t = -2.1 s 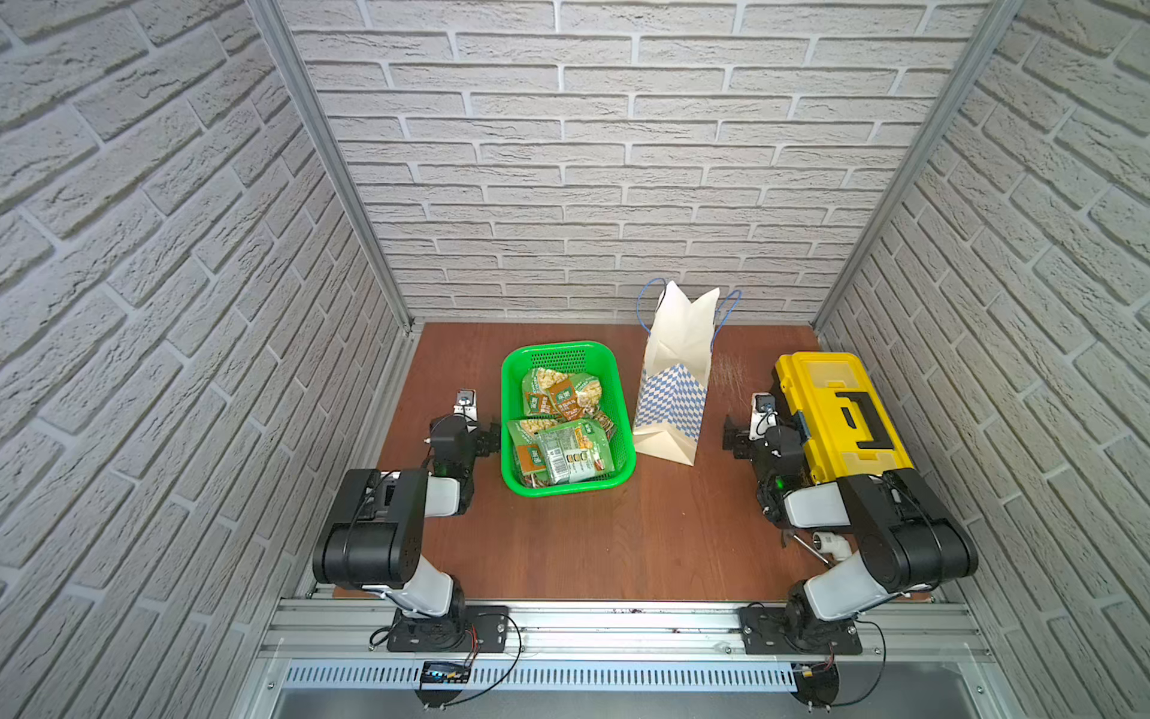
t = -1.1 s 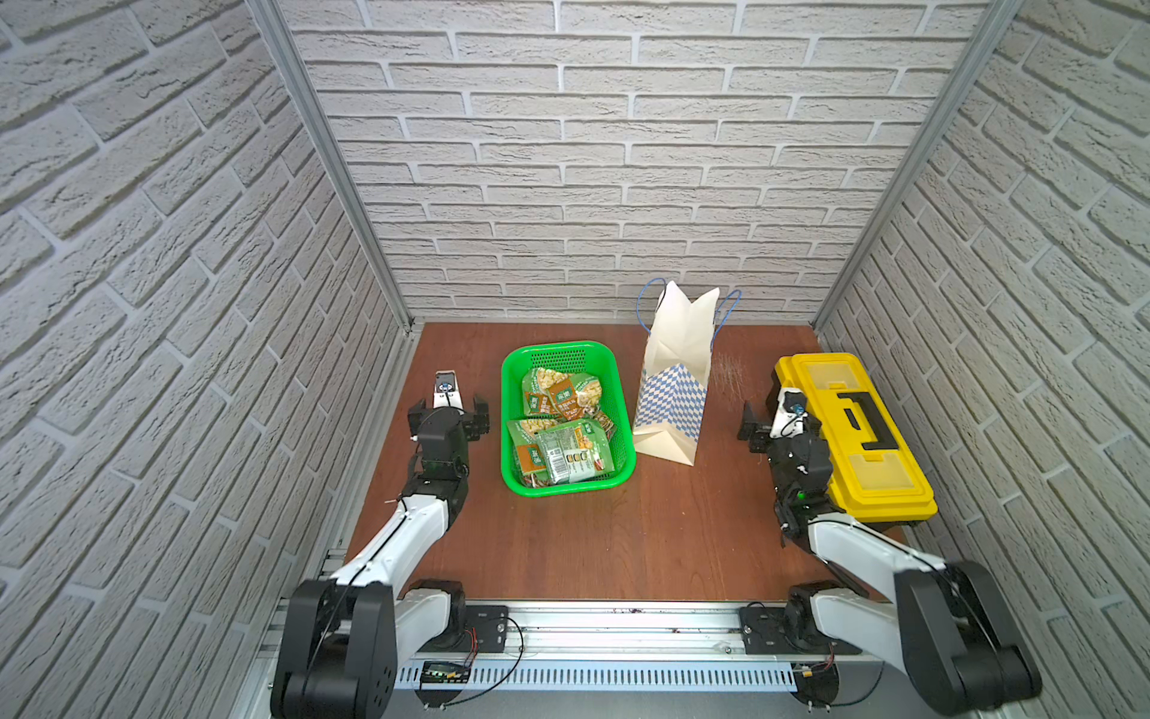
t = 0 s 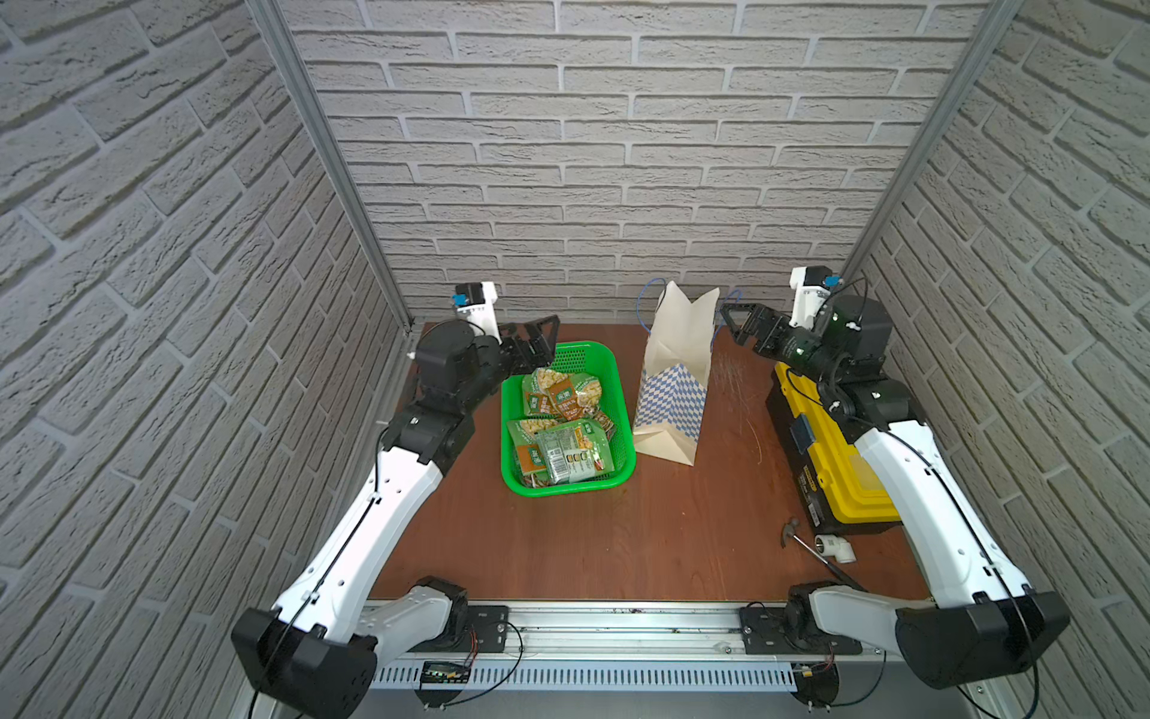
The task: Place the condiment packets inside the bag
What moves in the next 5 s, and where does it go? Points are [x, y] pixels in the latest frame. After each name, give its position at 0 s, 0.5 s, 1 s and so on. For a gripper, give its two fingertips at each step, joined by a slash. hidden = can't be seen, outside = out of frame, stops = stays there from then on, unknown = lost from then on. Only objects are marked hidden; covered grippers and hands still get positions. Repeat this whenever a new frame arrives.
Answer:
checkered paper bag: [676, 377] [676, 377] [679, 378] [693, 383] [694, 398] [712, 403] [732, 406] [736, 410] [726, 407] [705, 402] [698, 412]
left gripper: [516, 325]/[557, 316] [628, 305]/[641, 316] [652, 317]/[655, 323] [630, 333]/[632, 342] [617, 359]/[620, 369] [629, 342]/[640, 352] [624, 339]/[638, 351] [586, 359]/[592, 379] [601, 380]/[602, 408] [651, 353]/[653, 379] [691, 361]/[684, 391]
right gripper: [722, 307]/[760, 313] [711, 306]/[728, 303] [724, 322]/[729, 320] [759, 338]/[763, 332] [765, 364]/[768, 357] [771, 361]/[774, 354] [773, 357]/[777, 349] [783, 364]/[787, 357] [763, 350]/[778, 345] [734, 333]/[761, 334] [735, 354]/[755, 351]

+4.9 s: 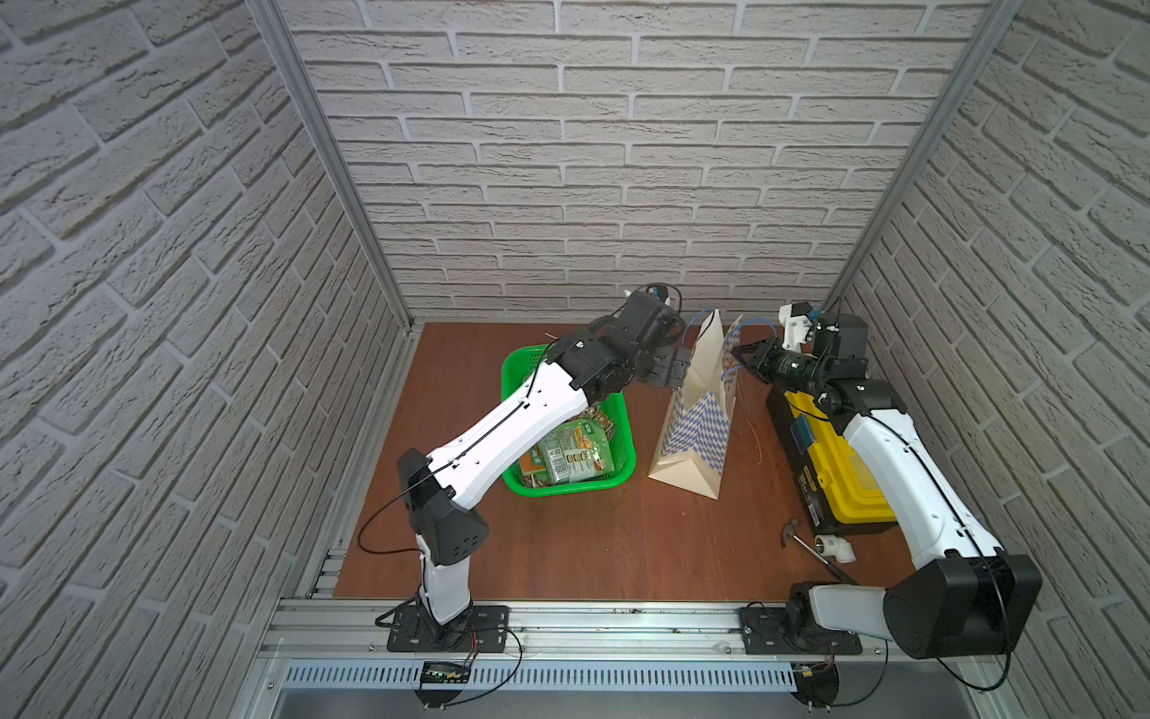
large green and white packet: [575, 451] [575, 451] [575, 451] [575, 451] [575, 451] [575, 451] [575, 451] [578, 450] [593, 395] [633, 351] [673, 347]
left gripper: [686, 354]/[683, 383] [702, 377]/[688, 410] [700, 375]/[687, 405] [684, 379]/[672, 407] [667, 361]/[658, 397] [579, 386]/[575, 422] [568, 421]/[568, 448] [566, 426]/[566, 439] [571, 388]/[571, 397] [608, 354]/[608, 364] [661, 351]/[661, 362]
right gripper: [731, 351]/[753, 347] [744, 364]/[759, 362] [743, 374]/[750, 366] [748, 383]/[751, 374] [742, 385]/[746, 377] stops

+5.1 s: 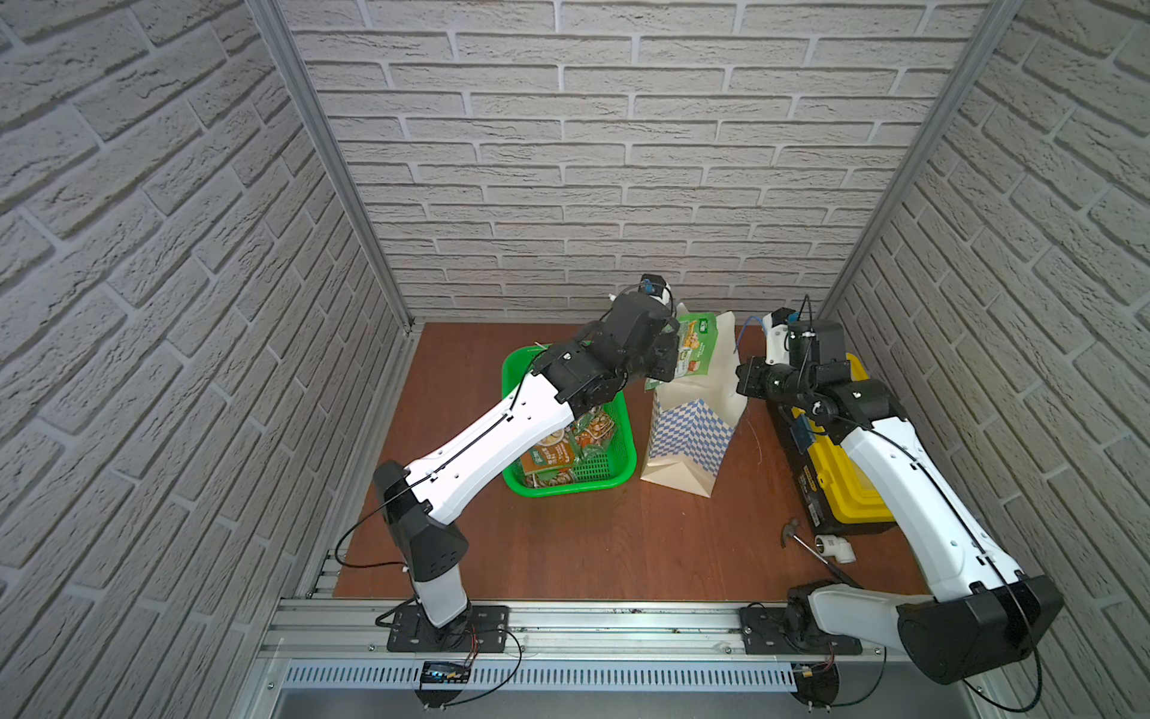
large green and white packet: [683, 349] [695, 410] [692, 412] stops
green and orange packet: [544, 444] [544, 444] [544, 444] [544, 444] [546, 441] [545, 430] [546, 427] [549, 433] [550, 433] [559, 369] [613, 348]
left gripper: [676, 352]/[676, 363] [685, 356]/[676, 395] [622, 389]/[617, 423] [559, 423]/[558, 451] [545, 438]/[545, 452] [543, 424]/[543, 434] [544, 419]/[544, 431] [547, 428]/[547, 441] [548, 433]/[548, 442] [571, 370]/[572, 379] [624, 345]/[627, 354]

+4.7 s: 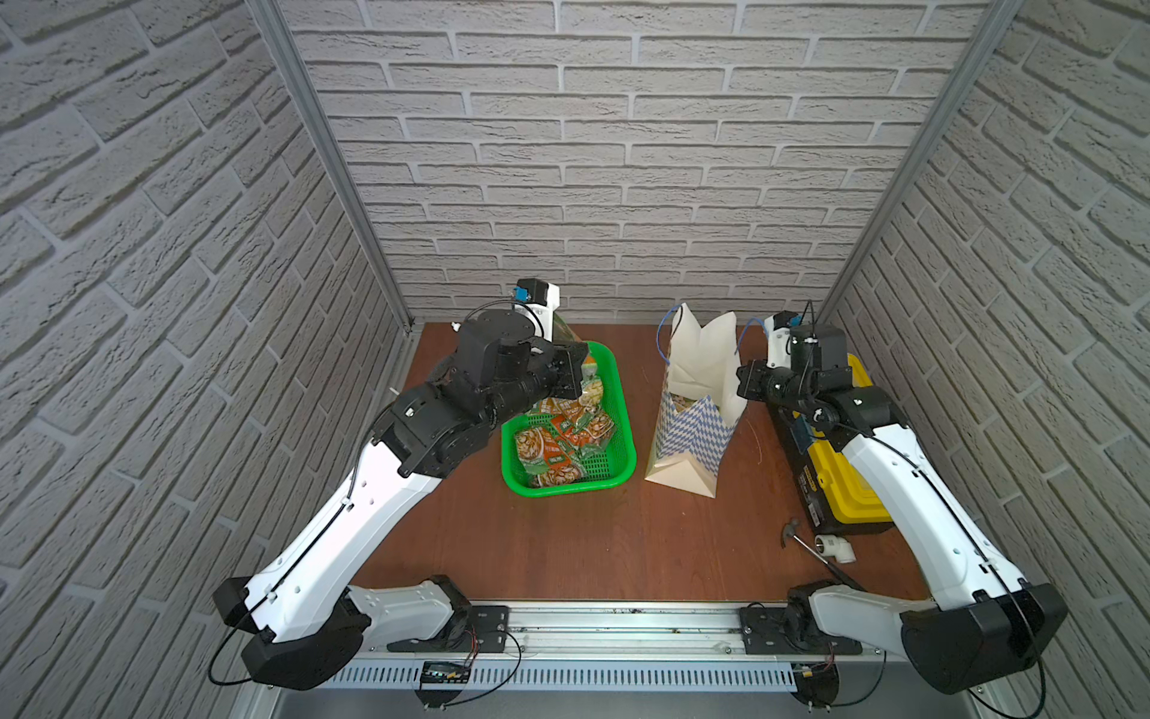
green and orange packet: [571, 351] [640, 346] [709, 342] [698, 394] [690, 414] stops
green and red-orange packet: [543, 449] [543, 449] [543, 449] [543, 449] [543, 449] [543, 449] [544, 448] [549, 442] [587, 392] [647, 358] [699, 354]
left gripper: [584, 349]/[586, 358] [651, 342]/[655, 351] [718, 336]/[725, 345] [710, 337]/[722, 355] [635, 358]/[647, 377] [567, 411]/[572, 438] [548, 430]/[550, 451] [546, 430]/[548, 439] [579, 392]/[581, 401] [636, 367]/[638, 375] [688, 362]/[689, 370]

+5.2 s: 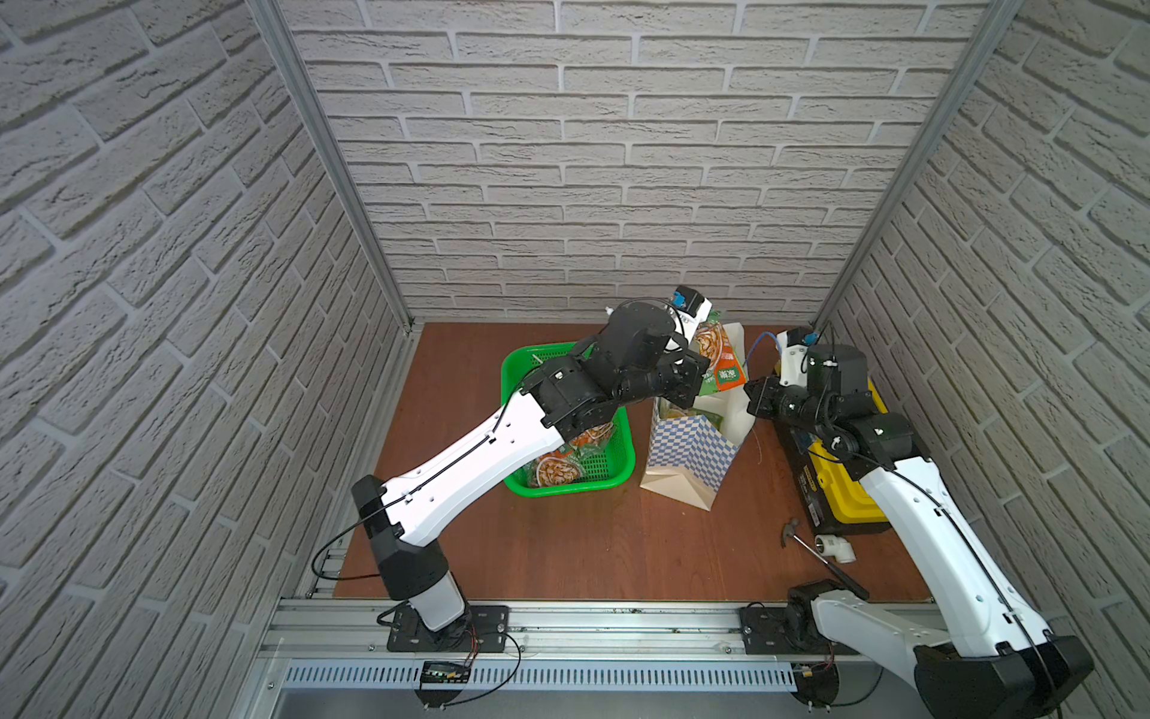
green and red-orange packet: [715, 356] [702, 389] [692, 419] stops
orange and yellow packet: hidden hidden hidden [573, 394] [573, 394] [573, 394] [580, 394] [574, 380] [594, 359] [646, 349] [703, 360]
left gripper: [706, 361]/[706, 370] [687, 377]/[681, 398] [658, 386]/[647, 424] [580, 394]/[579, 427] [556, 391]/[563, 415] [552, 377]/[559, 398] [559, 380]/[563, 391] [559, 371]/[562, 380] [579, 352]/[580, 361] [632, 342]/[634, 349] [693, 348]/[695, 355]

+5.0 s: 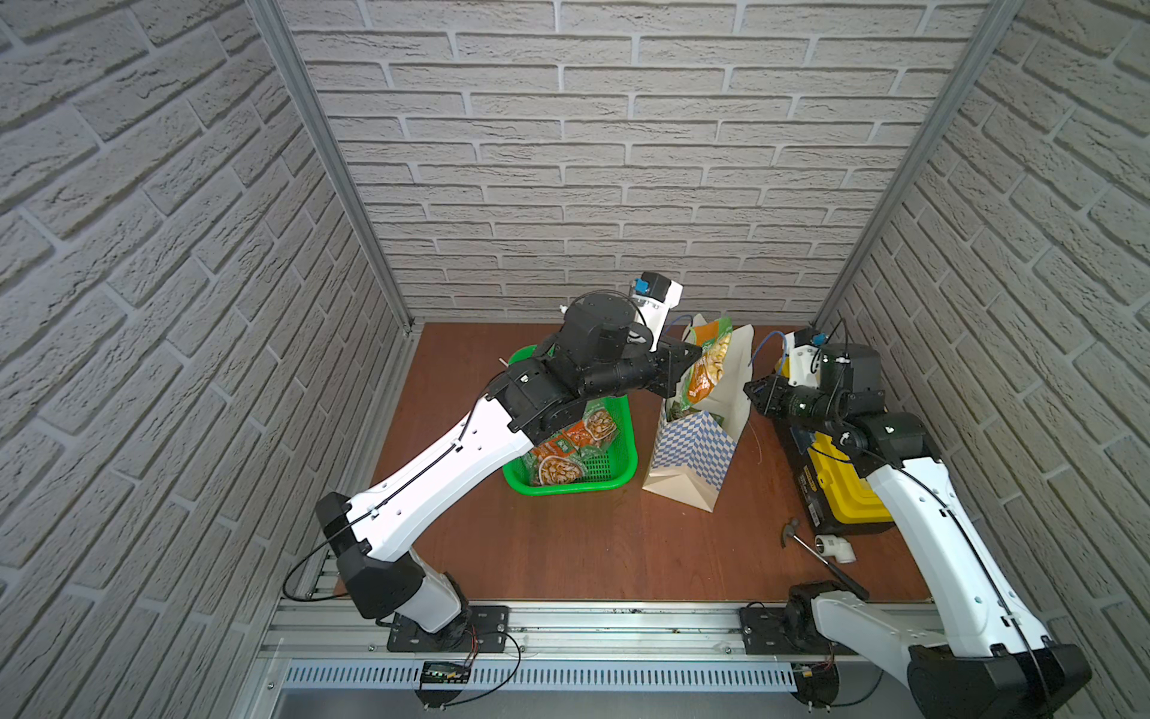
orange and yellow packet: [706, 361] [699, 399] [694, 418] stops
green and beige packet: hidden hidden hidden [559, 394] [559, 394] [559, 394] [558, 386] [562, 358] [590, 333] [659, 323] [721, 322]
left gripper: [697, 349]/[699, 356] [715, 351]/[726, 367] [633, 365]/[647, 376] [573, 395]/[575, 426] [593, 377]/[591, 403] [595, 390]/[586, 408] [586, 390]/[583, 398] [577, 366]/[577, 376] [592, 350]/[595, 358] [657, 340]/[661, 347] [715, 338]/[719, 345]

